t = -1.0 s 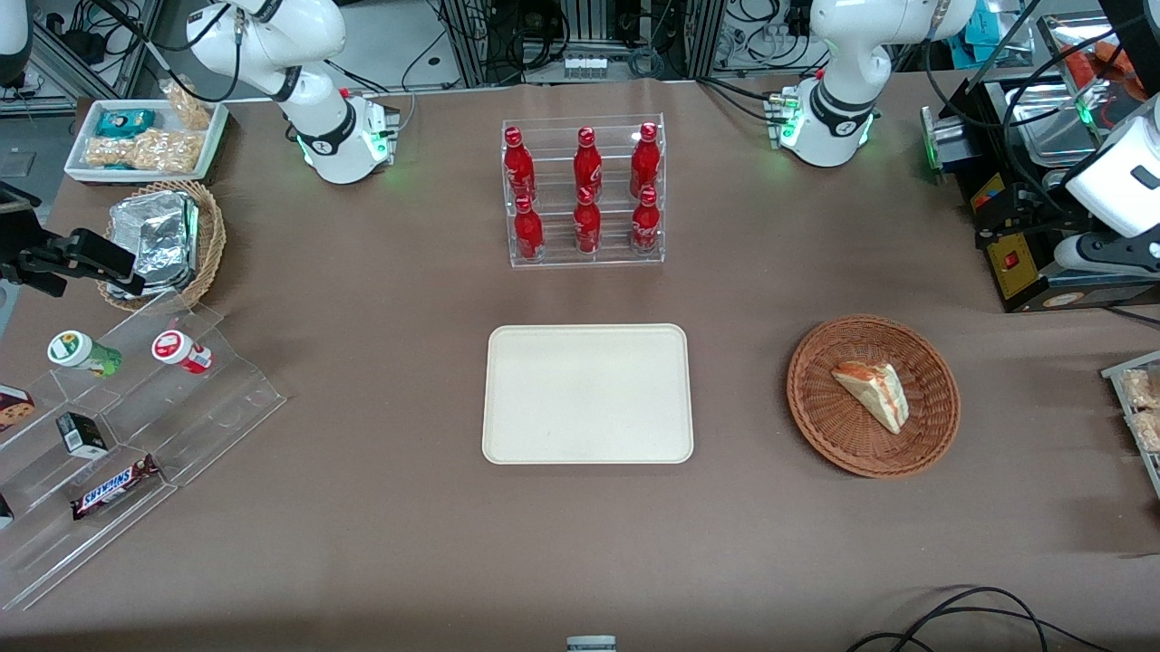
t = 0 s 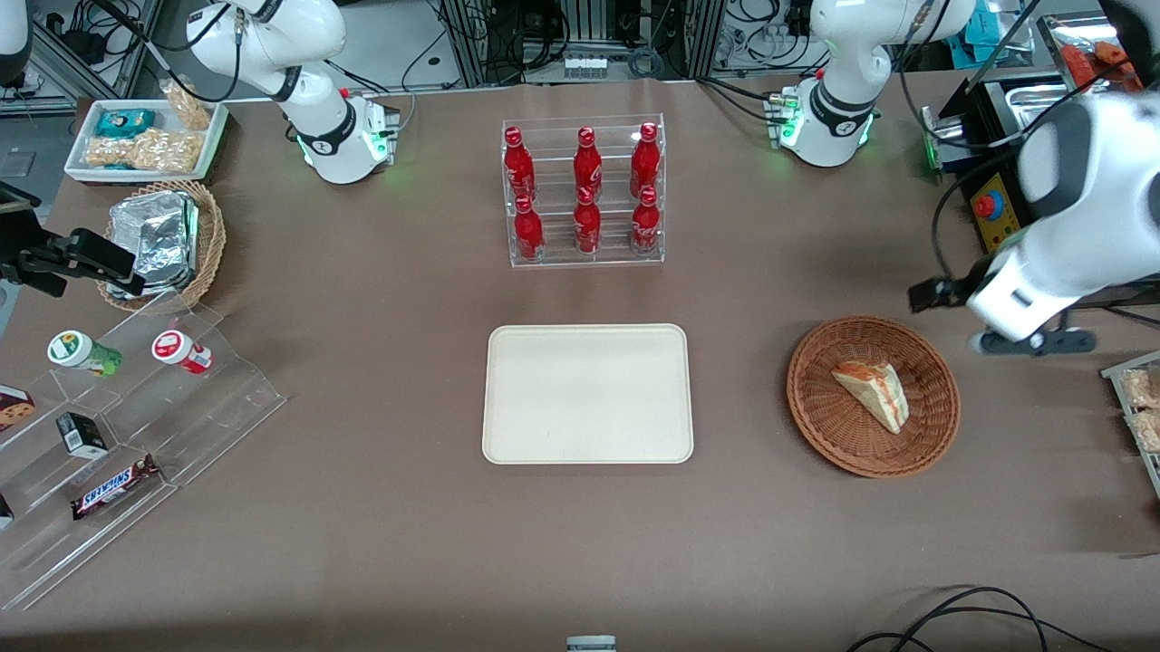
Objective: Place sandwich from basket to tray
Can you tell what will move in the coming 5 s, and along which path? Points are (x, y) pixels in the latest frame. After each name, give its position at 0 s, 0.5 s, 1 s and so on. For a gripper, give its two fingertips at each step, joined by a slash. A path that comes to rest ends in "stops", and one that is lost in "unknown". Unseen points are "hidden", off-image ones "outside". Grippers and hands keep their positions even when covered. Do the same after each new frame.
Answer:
wedge sandwich: (874, 393) (874, 393) (867, 387) (859, 378) (778, 381) (679, 385) (596, 390) stops
right gripper: (990, 351)/(1040, 351) (952, 395)/(985, 376) (916, 402)/(939, 379) (880, 396)/(896, 376) (785, 396)/(804, 382) (675, 397)/(700, 390) (593, 398)/(623, 395) (653, 393)/(688, 386) (712, 388)/(752, 377) (847, 381)/(889, 369) (965, 346)/(1011, 339)

